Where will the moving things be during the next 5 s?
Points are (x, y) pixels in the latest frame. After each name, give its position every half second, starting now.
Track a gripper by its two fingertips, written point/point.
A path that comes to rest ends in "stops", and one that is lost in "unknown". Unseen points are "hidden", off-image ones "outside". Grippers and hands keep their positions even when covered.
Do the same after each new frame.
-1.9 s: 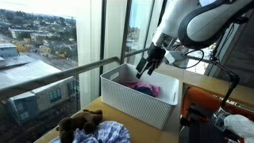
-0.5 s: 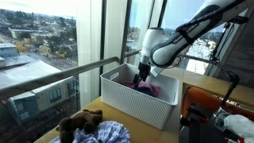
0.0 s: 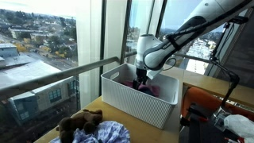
pink cloth: (142, 89) (141, 89) (140, 88) (139, 84) (137, 67) (135, 41) (142, 21) (151, 4) (139, 11) (108, 39) (112, 80)
dark blue garment: (143, 94) (143, 94) (143, 94) (143, 92) (143, 84) (139, 70) (126, 61) (112, 56) (110, 70) (105, 97) (111, 117)
gripper: (151, 86)/(144, 91) (150, 91)/(146, 94) (149, 92)/(147, 94) (150, 89)/(148, 90) (152, 73)/(150, 74) (152, 50)/(150, 51) (153, 12)/(150, 11) outside (135, 3)/(131, 1) (130, 50)/(126, 51) (133, 69)/(126, 73)

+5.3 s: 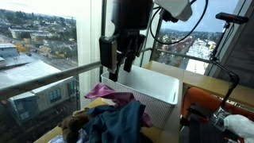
pink cloth: (120, 102) (124, 109) (127, 113) (127, 113) hidden hidden hidden hidden hidden hidden hidden
dark blue garment: (115, 125) (126, 126) (133, 126) (133, 126) hidden hidden hidden (137, 128) (139, 126) (141, 125) (142, 126)
purple checkered cloth: (95, 138) (95, 138) (95, 138) (95, 138) (93, 138) (90, 137) (88, 136) (91, 133) (92, 133) (93, 132) (92, 131)
brown plush moose: (80, 124) (81, 124) (81, 124) (81, 124) hidden hidden hidden (94, 112) (96, 111) stops
white plastic basket: (139, 94) (139, 94) (139, 94) (139, 94) hidden hidden hidden hidden hidden (148, 93) (148, 93)
gripper: (136, 69)/(124, 75) (139, 58)/(123, 64) (139, 56)/(123, 61) (139, 56)/(123, 61) (139, 57)/(123, 62) (119, 97)/(96, 118) (117, 141)/outside (122, 127)/outside (122, 139)/outside outside (112, 141)/outside

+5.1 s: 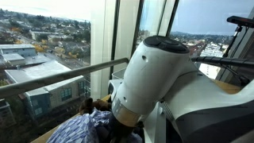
dark blue garment: (142, 126) (143, 125) (143, 119) (151, 101) (150, 106) (148, 115) (148, 116) (146, 116) (141, 118) (139, 119) (139, 119)
purple checkered cloth: (92, 130) (89, 113) (108, 67) (150, 13) (158, 22) (157, 45) (157, 61) (155, 80) (151, 92) (150, 96) (150, 96)
brown plush moose: (96, 110) hidden (93, 123) stops
white plastic basket: (148, 93) (148, 93) (148, 93) (148, 93) (148, 93) (148, 93) (148, 93) (148, 95) (146, 99) (145, 101) (145, 101)
off-white towel: hidden (128, 133) (141, 99) (173, 38) (179, 44) (176, 65) (173, 76) hidden hidden hidden hidden
orange and green cloth: hidden hidden (79, 101) (115, 42) (130, 49) (137, 71) (139, 80) (137, 83) (129, 88) (127, 88) (127, 88)
gripper: (111, 139)/outside (113, 117)/(110, 122) (129, 78)/(126, 81) (163, 23)/(161, 24) (176, 22)/(174, 23) (167, 54)/(165, 56) (167, 66)/(165, 68) (160, 86)/(158, 88) (155, 91)/(149, 100) (157, 78)/(147, 92) (132, 89)/(119, 112)

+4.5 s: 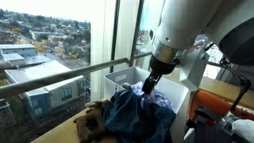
dark blue garment: (139, 119) (139, 119) (139, 119) (139, 120) (138, 120) (137, 120) (135, 118) (134, 116) (144, 101) (153, 92) (153, 100)
brown plush moose: (91, 123) (91, 123) (91, 123) (91, 123) (91, 123) (87, 124) (83, 126) stops
gripper: (157, 77)/(146, 91) (129, 92)/(117, 116) (110, 118)/outside (110, 117)/(106, 138) (107, 123)/(105, 135) (105, 130)/(105, 130) (99, 121)/(99, 122) (109, 96)/(109, 97) (151, 47)/(151, 48) (175, 34)/(175, 35) (173, 53)/(172, 53)

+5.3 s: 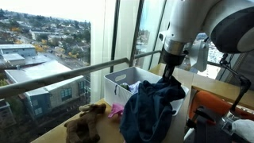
dark blue garment: (150, 110) (150, 111) (150, 111) (150, 111) (150, 111) (150, 111) (150, 111) (150, 111) (150, 111) (151, 106) (157, 96)
gripper: (166, 78)/(165, 80) (161, 81)/(157, 92) (156, 69)/(150, 87) (142, 89)/(139, 115) (130, 99)/(137, 123) (129, 98)/(140, 115) (126, 106)/(139, 123) (127, 111)/(141, 126) (131, 118)/(136, 125) (131, 114)/(132, 116) (144, 80)/(145, 81)

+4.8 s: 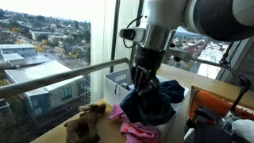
dark blue garment: (152, 102) (164, 87) (166, 95) (164, 100) (162, 101) (162, 99) stops
purple checkered cloth: (147, 94) (145, 93) (144, 93) (143, 93) (140, 93) (139, 93) (139, 93) (139, 93) (139, 93) (139, 93) hidden
gripper: (135, 97)/(137, 98) (157, 66)/(158, 67) (159, 79)/(159, 81) (155, 93)/(155, 94) (151, 91)/(150, 96) (144, 76)/(140, 90) (133, 68)/(127, 86) (115, 91)/(112, 115) (118, 105)/(124, 125) (127, 113)/(139, 128) (131, 119)/(140, 129)

